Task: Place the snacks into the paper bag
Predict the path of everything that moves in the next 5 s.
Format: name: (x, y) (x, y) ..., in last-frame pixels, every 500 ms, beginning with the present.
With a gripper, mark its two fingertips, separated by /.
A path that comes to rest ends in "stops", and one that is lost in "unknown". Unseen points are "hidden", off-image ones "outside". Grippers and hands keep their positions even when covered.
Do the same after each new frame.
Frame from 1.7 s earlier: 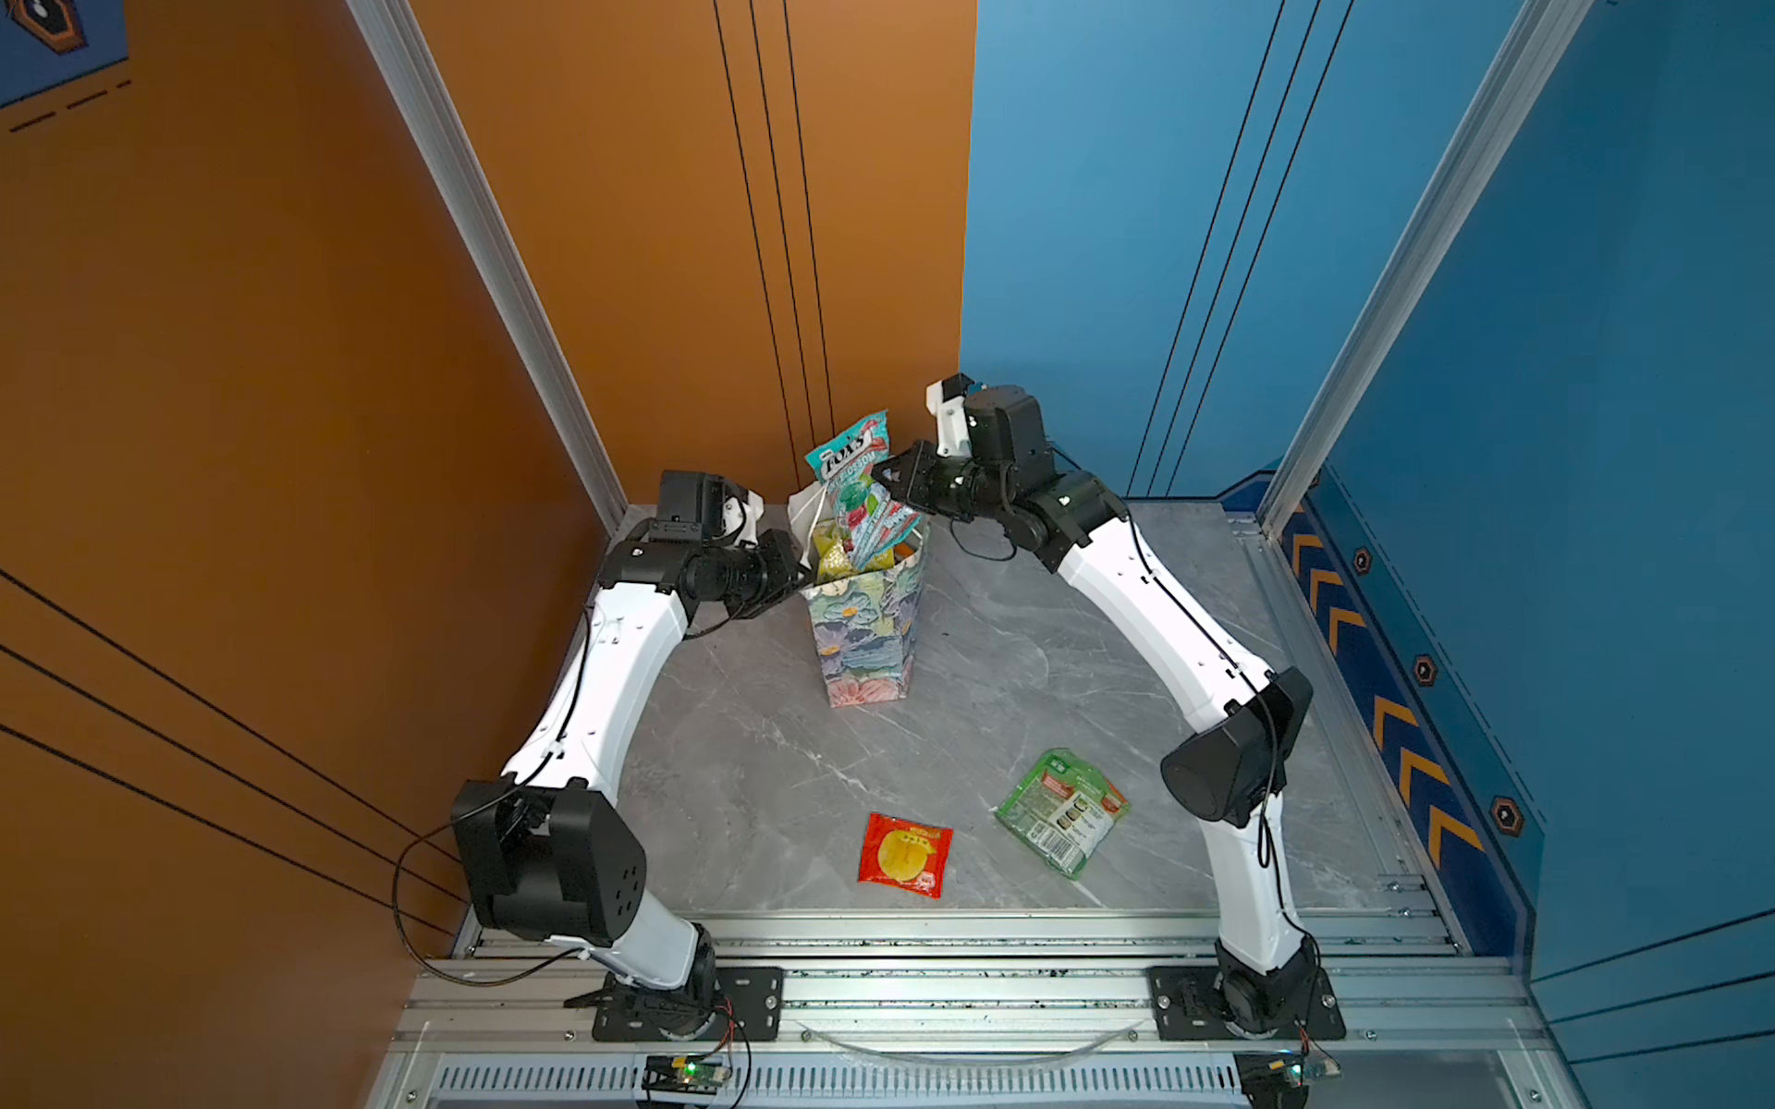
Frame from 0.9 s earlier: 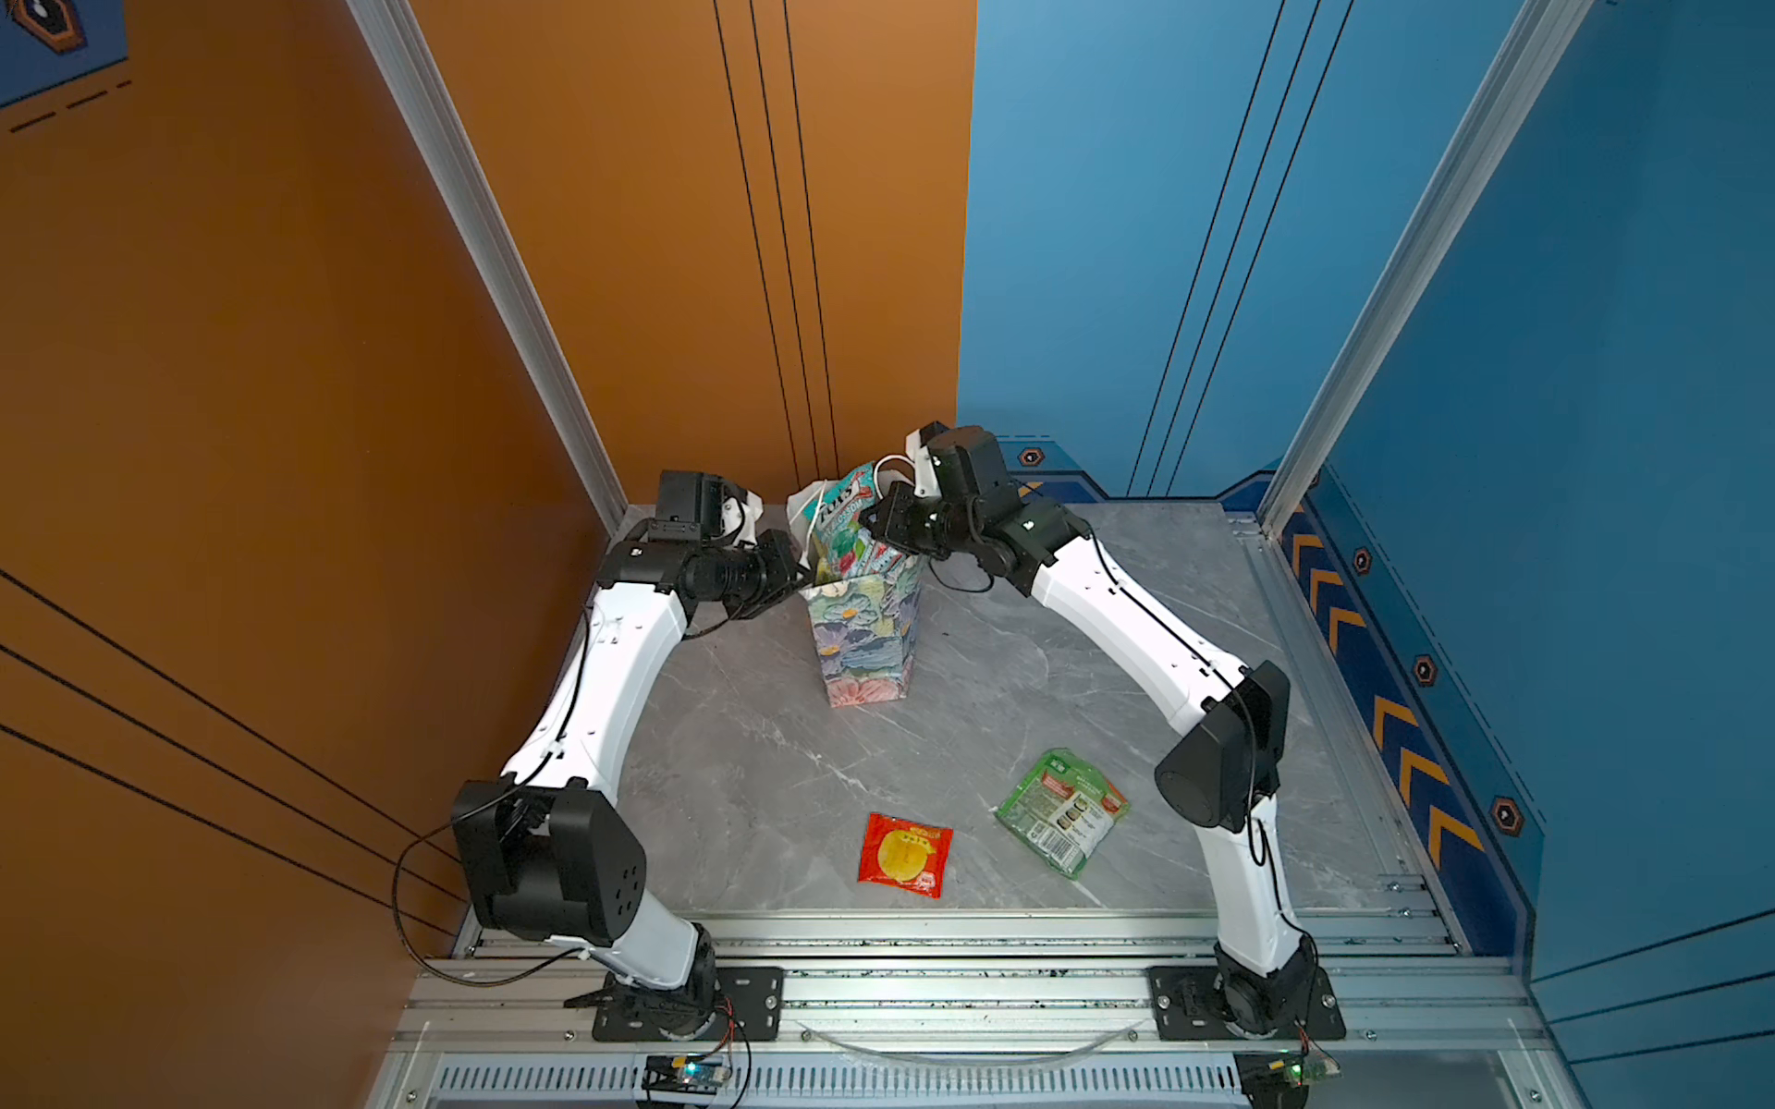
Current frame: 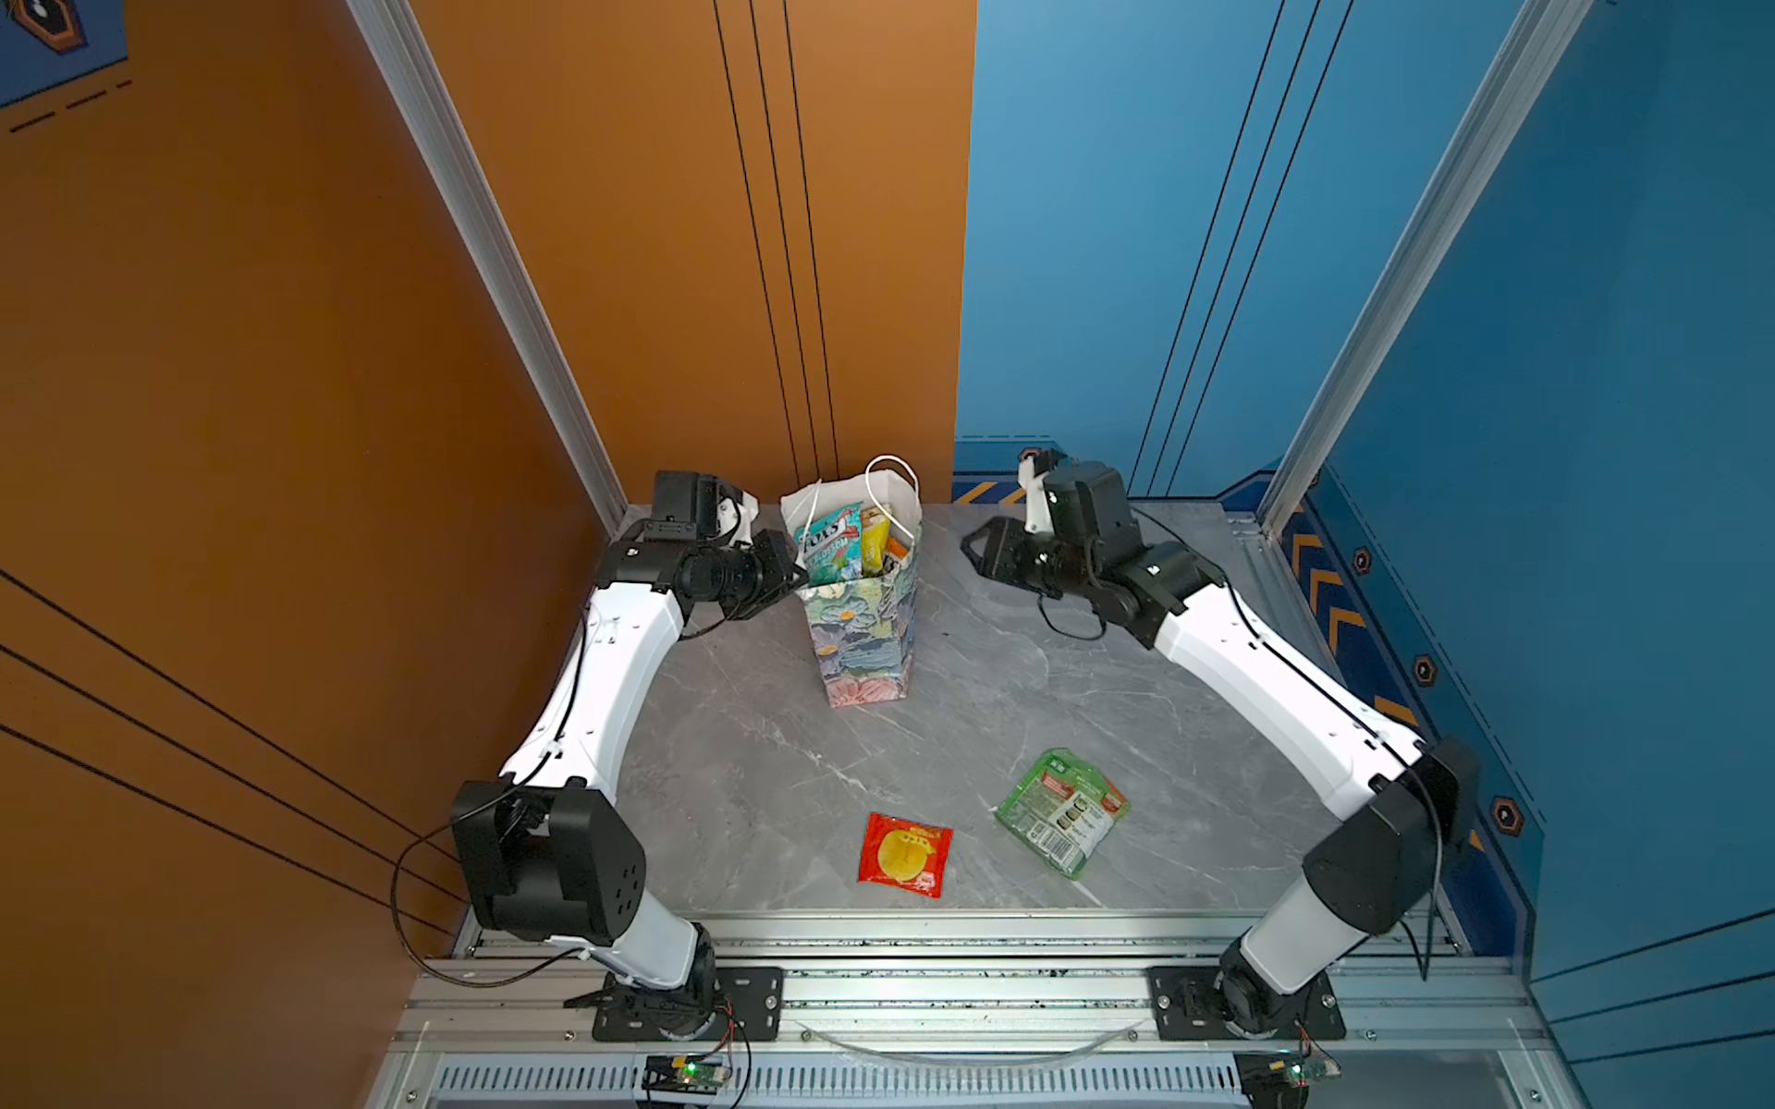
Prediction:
green snack packet: (1062, 810) (1062, 810) (1060, 810) (1045, 805) (1015, 795) (1008, 793) (1004, 791) (988, 783) (1004, 724) (985, 566) (924, 480)
right gripper: (962, 538)/(968, 552) (1066, 698)/(1061, 718) (1107, 783)/(1095, 805) (1082, 774)/(1068, 796) (1040, 727)/(1026, 750) (1060, 769)/(1044, 793) (1060, 796)/(1048, 819) (1048, 800)/(1044, 809) (1039, 708)/(1038, 716) (1006, 550)/(1006, 558) (946, 463)/(946, 471)

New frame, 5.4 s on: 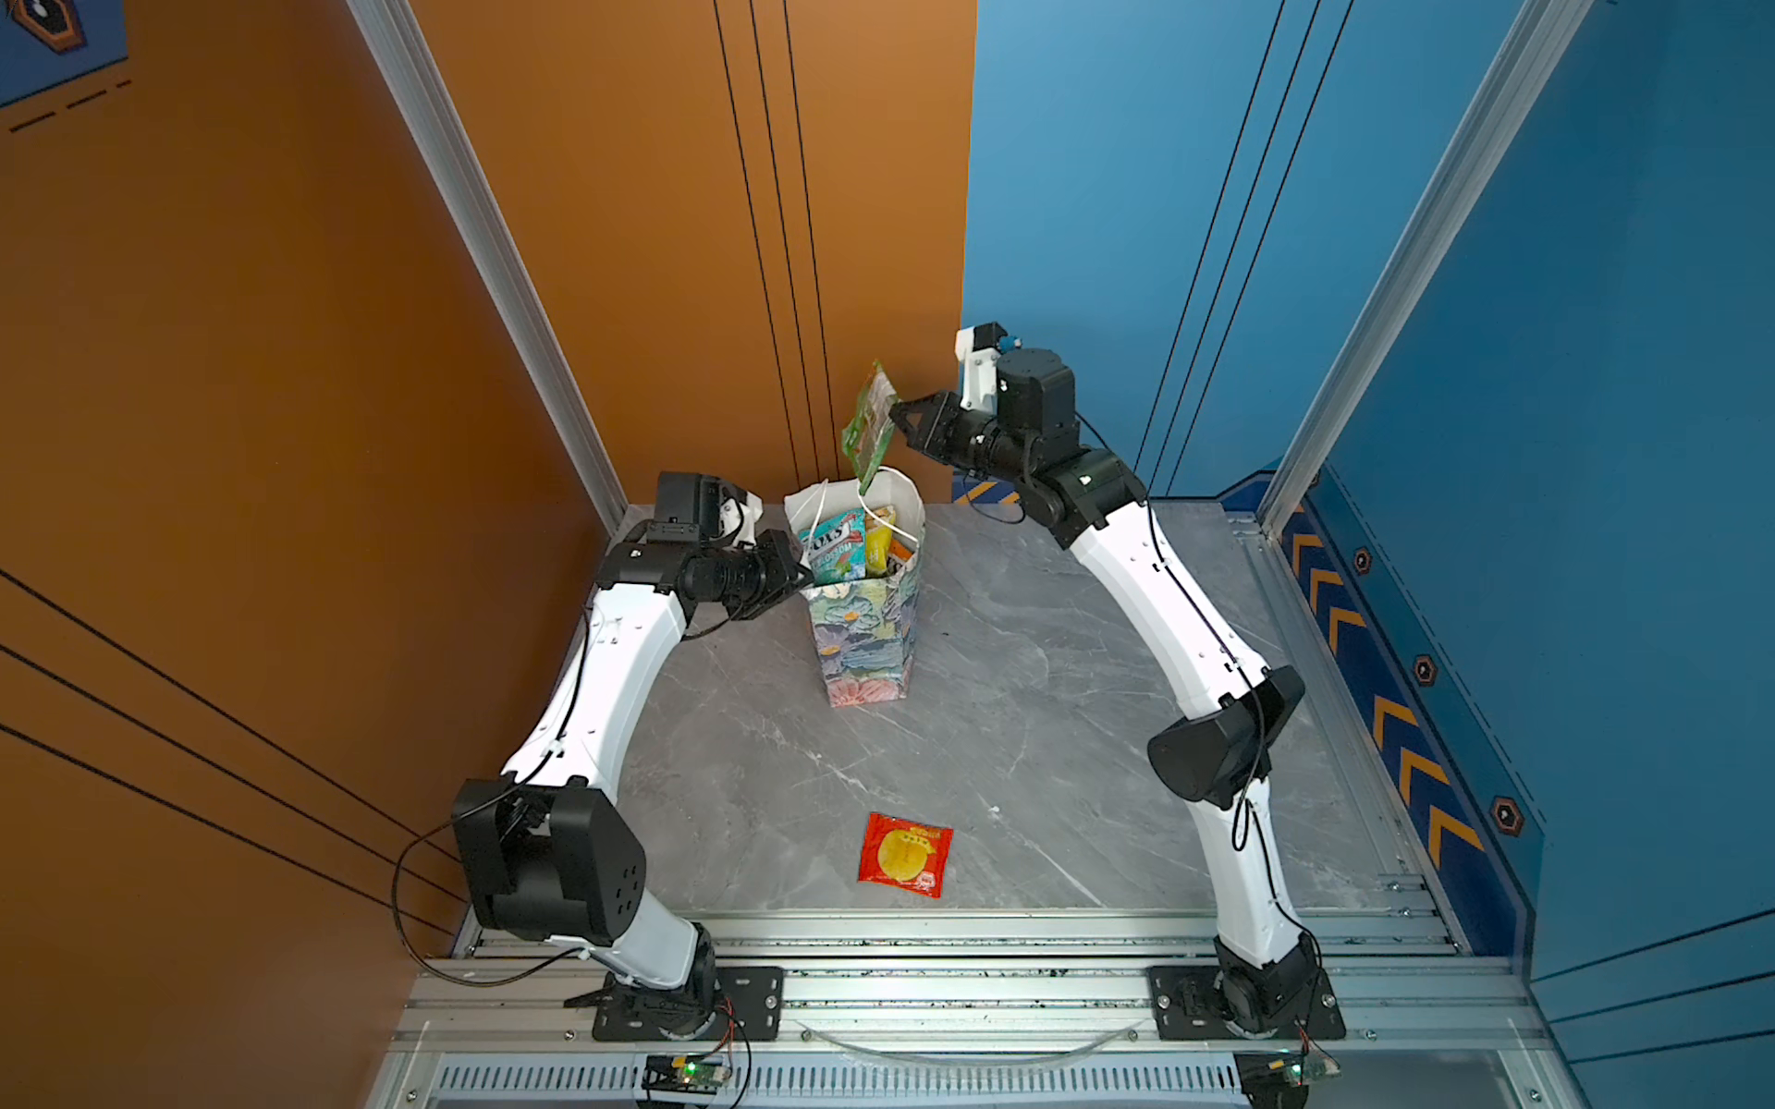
green snack packet: (868, 430) (861, 461) (854, 493) (848, 523) (843, 543) stops
right gripper: (893, 410)/(893, 419) (892, 444)/(892, 452) (891, 478)/(891, 486) (888, 507)/(888, 516) (874, 521)/(876, 530) (860, 519)/(865, 534) (848, 538)/(854, 555) (841, 543)/(847, 560) (863, 506)/(868, 520) (920, 604)/(919, 620) (951, 738)/(942, 762)

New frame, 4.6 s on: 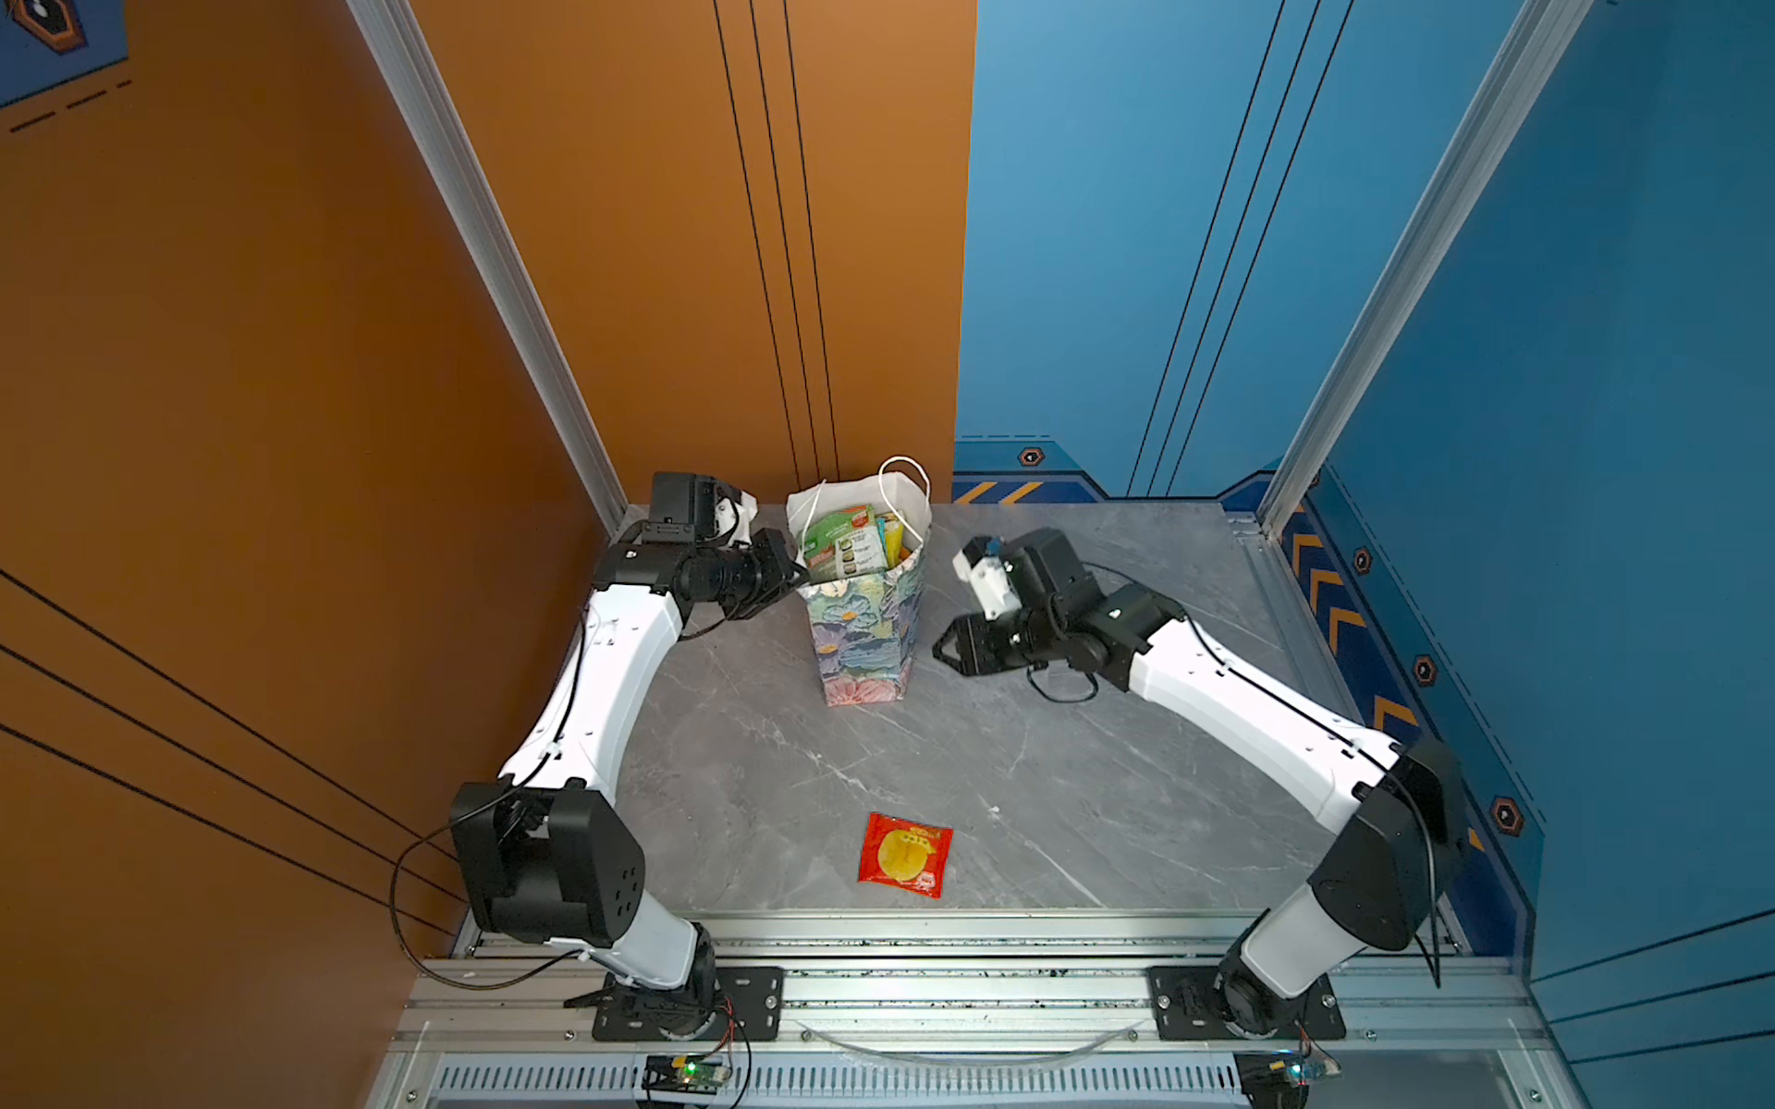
red snack packet: (904, 854) (904, 854) (905, 846) (906, 835) (936, 777) (961, 664) (944, 521) (875, 488) (851, 522) (839, 548) (840, 559)
right gripper: (937, 640)/(935, 657) (956, 774)/(945, 801) (956, 815)/(946, 838) (948, 809)/(942, 823) (948, 757)/(945, 765) (978, 650)/(978, 658) (960, 510)/(960, 518) (885, 471)/(885, 479) (854, 504)/(856, 512) (851, 524)/(856, 536) (887, 498)/(895, 512)

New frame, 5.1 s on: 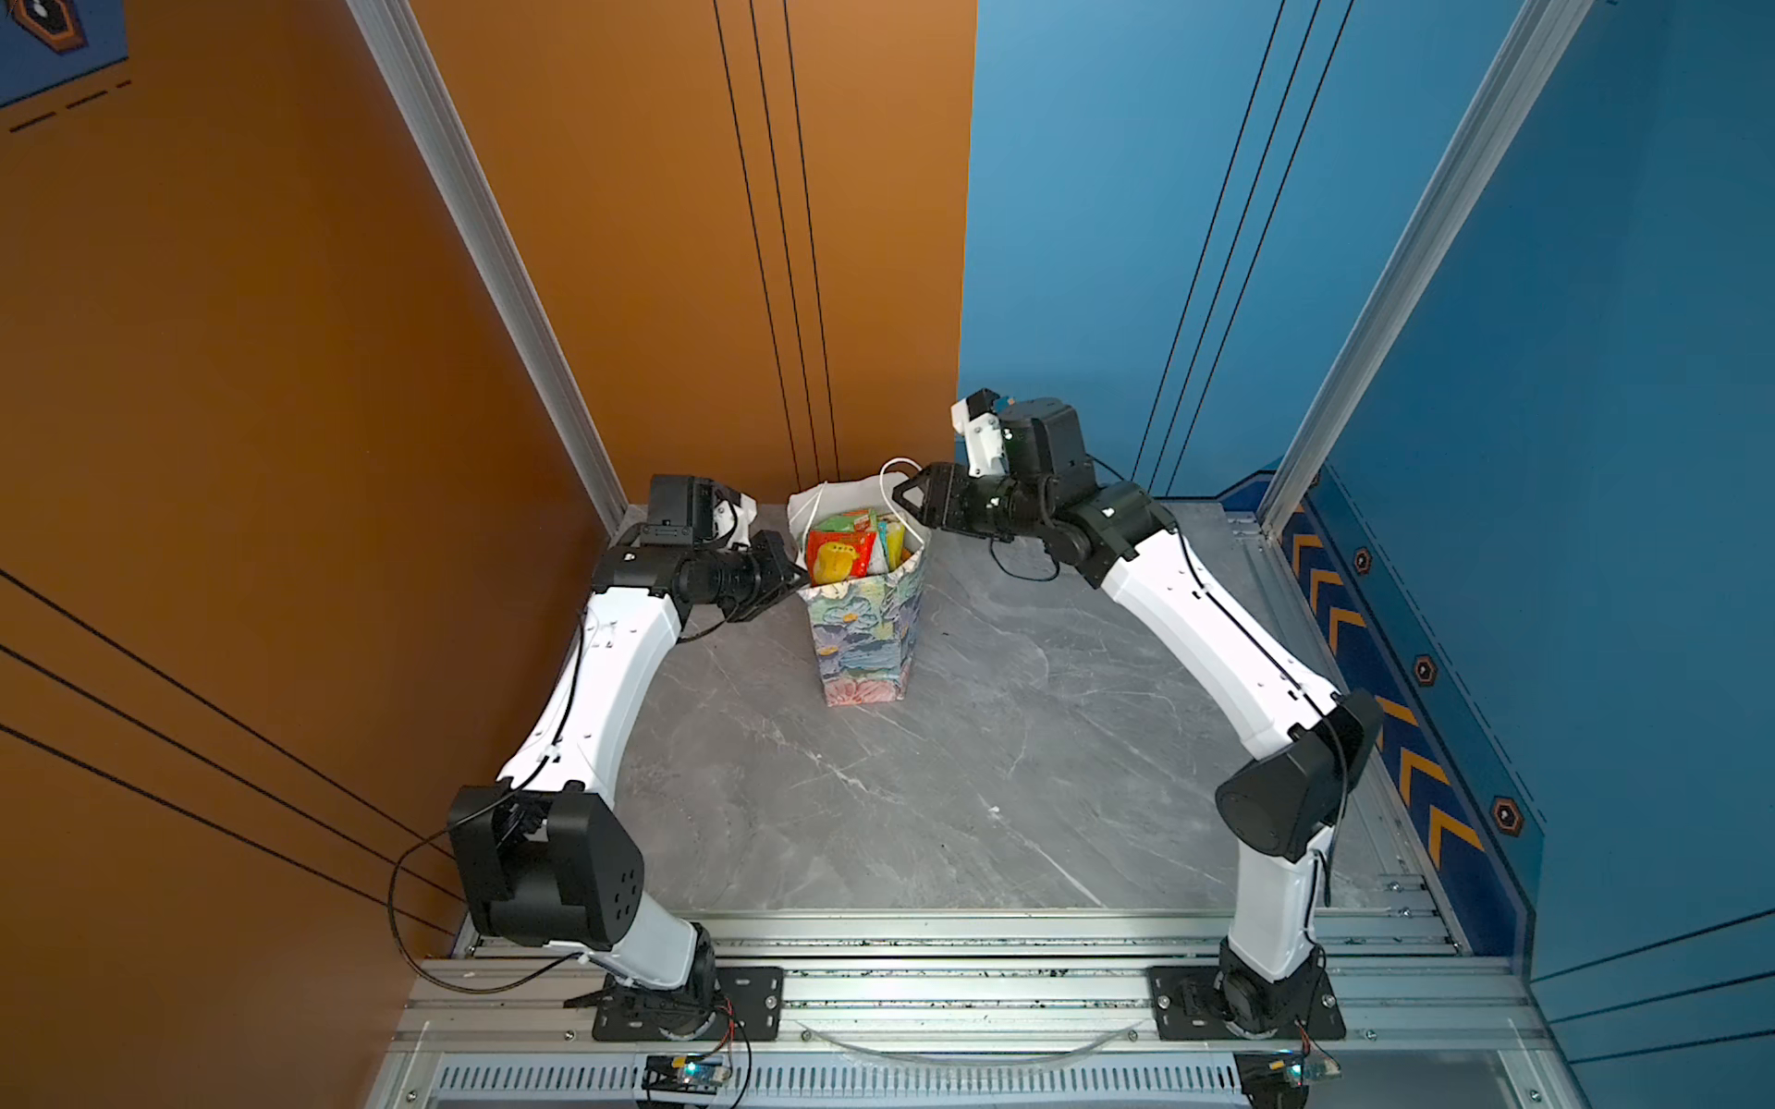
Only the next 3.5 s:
left gripper: (807, 571)/(807, 579) (798, 523)/(831, 549) (784, 522)/(829, 543) (733, 584)/(800, 586) (668, 660)/(771, 649) (666, 666)/(765, 654) stops
right gripper: (893, 488)/(901, 502) (996, 510)/(1011, 541) (1084, 573)/(1091, 617) (1134, 633)/(1162, 668) (1162, 676)/(1240, 690) (1157, 670)/(1236, 685) stops

